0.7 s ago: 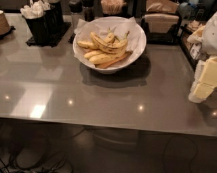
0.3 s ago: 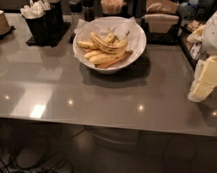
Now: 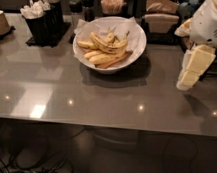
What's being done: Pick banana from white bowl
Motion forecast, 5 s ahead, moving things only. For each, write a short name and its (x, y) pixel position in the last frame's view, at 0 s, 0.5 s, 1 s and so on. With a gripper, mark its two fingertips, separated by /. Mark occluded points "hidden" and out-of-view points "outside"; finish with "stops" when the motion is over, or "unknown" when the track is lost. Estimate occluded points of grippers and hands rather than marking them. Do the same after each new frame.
lightly speckled yellow banana: (108, 56) (108, 56) (108, 56) (108, 56) (108, 56) (108, 56) (108, 56) (108, 56) (108, 56) (109, 57) (112, 58)
robot gripper: (182, 88)/(176, 33) (156, 74)/(147, 30) (146, 69)/(137, 29) (140, 64)/(131, 26) (134, 60)/(126, 26) (129, 57)/(121, 27) (123, 54)/(116, 28) (120, 56)/(114, 31) (117, 58)/(112, 35) (113, 61)/(108, 40) (110, 60)/(106, 44)

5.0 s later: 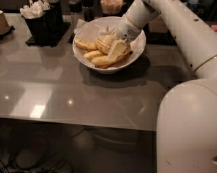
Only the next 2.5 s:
brown-streaked yellow banana: (111, 49) (110, 49) (108, 48) (114, 41) (123, 40) (128, 40)
lightly speckled yellow banana: (112, 58) (111, 58) (110, 57) (114, 59) (116, 61) (115, 62)
robot gripper: (110, 60)/(106, 44) (109, 59)/(107, 44) (108, 57)/(108, 45) (116, 52)/(116, 39) (125, 52)/(125, 39) (131, 54)/(132, 41)

